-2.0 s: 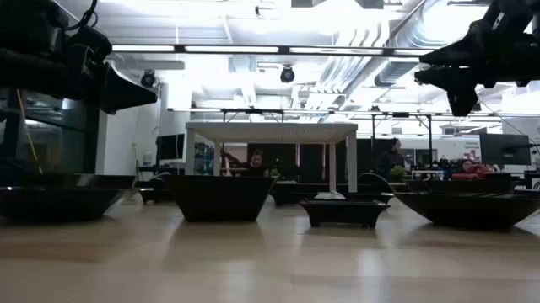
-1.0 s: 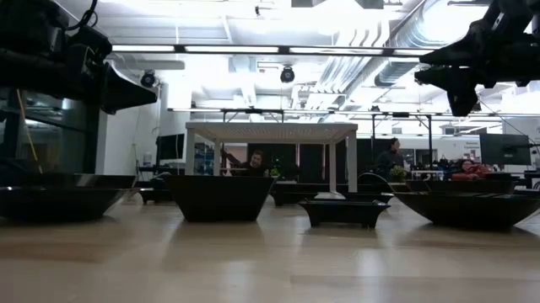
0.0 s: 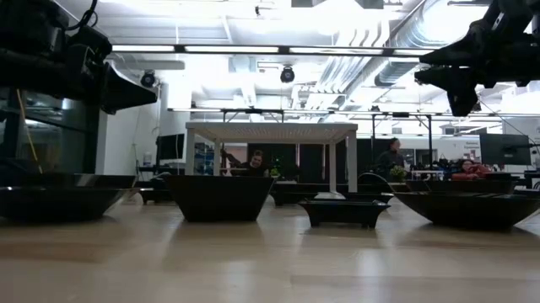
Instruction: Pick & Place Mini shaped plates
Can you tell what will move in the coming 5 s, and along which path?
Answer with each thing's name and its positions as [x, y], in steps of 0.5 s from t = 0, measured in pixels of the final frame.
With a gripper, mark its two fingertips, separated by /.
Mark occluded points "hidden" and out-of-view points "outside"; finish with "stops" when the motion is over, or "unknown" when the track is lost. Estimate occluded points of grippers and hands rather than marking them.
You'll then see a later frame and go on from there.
robot's right gripper: [419, 61]/[415, 74] [419, 61]/[415, 74] [419, 60]/[415, 73] [417, 29]/[416, 40] [391, 21]/[395, 30] [391, 75]/[401, 78] [384, 84]/[396, 87] [386, 102]/[407, 106] [405, 137]/[429, 138] [417, 157]/[445, 162] [422, 169]/[450, 173]

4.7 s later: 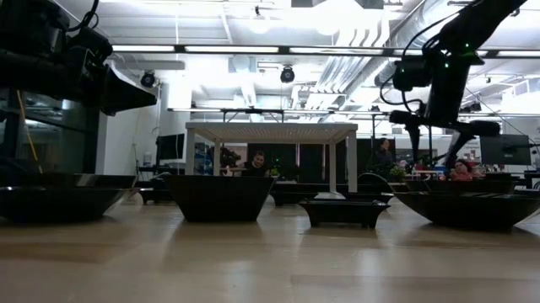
shallow black mini plate: hidden hidden hidden hidden hidden hidden hidden hidden [405, 171] [407, 145] [390, 127]
robot's right gripper: [417, 164]/[445, 169] [419, 175]/[447, 179] [412, 187]/[438, 192] [418, 188]/[440, 192] [423, 189]/[437, 191] [421, 194]/[431, 196] [423, 192]/[426, 193] [419, 191]/[419, 191] [420, 166]/[420, 166] [428, 139]/[428, 139] [410, 128]/[410, 128]

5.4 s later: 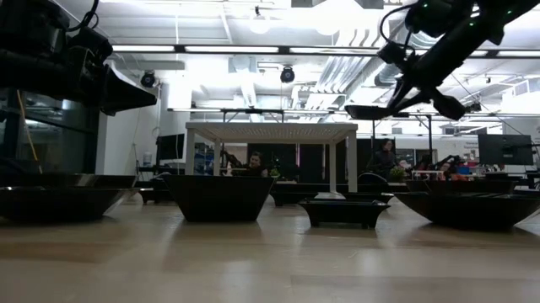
shallow black mini plate: [368, 112] [339, 118] [316, 123] stops
robot's right gripper: [383, 117]/[383, 117] [351, 117]/[351, 117] [329, 128]/[329, 128] [328, 128]/[330, 129] [324, 115]/[333, 121] [342, 90]/[355, 99] [356, 56]/[360, 73] [389, 69]/[387, 82] [423, 115]/[434, 119] [427, 163]/[439, 164] [422, 188]/[434, 186]

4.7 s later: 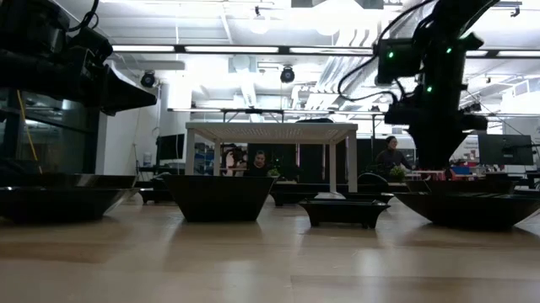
square black mini dish: [435, 191] [435, 191] [435, 191] [435, 191] [435, 191] [437, 184] [442, 167] [420, 119] [377, 80] [335, 80] [294, 89]
robot's right gripper: [425, 173]/[437, 172] [420, 190]/[431, 188] [424, 190]/[429, 189] [427, 190]/[431, 189] [429, 190]/[432, 190] [433, 188]/[433, 188] [438, 167]/[438, 167] [414, 111]/[414, 111] [377, 69]/[377, 69] [326, 65]/[326, 65] [287, 78]/[287, 78]

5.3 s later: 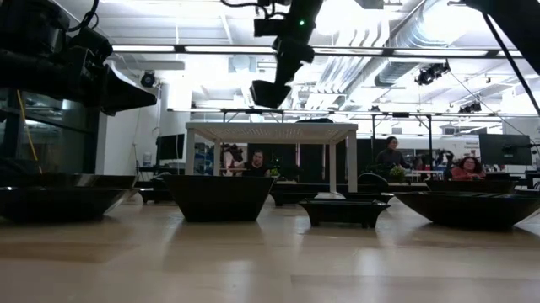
square black mini dish: [269, 94] [267, 111] [269, 114] [269, 117] stops
robot's right gripper: [276, 91]/[276, 91] [273, 109]/[273, 109] [274, 112]/[274, 112] [273, 118]/[273, 117] [272, 113]/[273, 111] [308, 79]/[312, 80] [329, 67]/[333, 73] [361, 78]/[364, 85] [452, 120]/[456, 125] [456, 149]/[453, 152] [463, 166]/[451, 170]

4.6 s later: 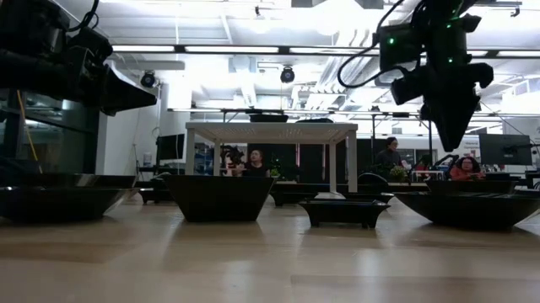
rounded glossy black mini dish: hidden hidden hidden hidden hidden hidden [474, 164] [437, 126] [386, 86] [351, 81] [320, 101]
robot's right gripper: [455, 150]/[450, 153] [465, 169]/[452, 174] [459, 189]/[444, 191] [462, 188]/[446, 192] [466, 194]/[453, 197] [462, 195]/[461, 195] [456, 172]/[456, 172] [427, 118]/[426, 118] [377, 67]/[377, 67] [349, 78]/[349, 78] [322, 96]/[322, 96]

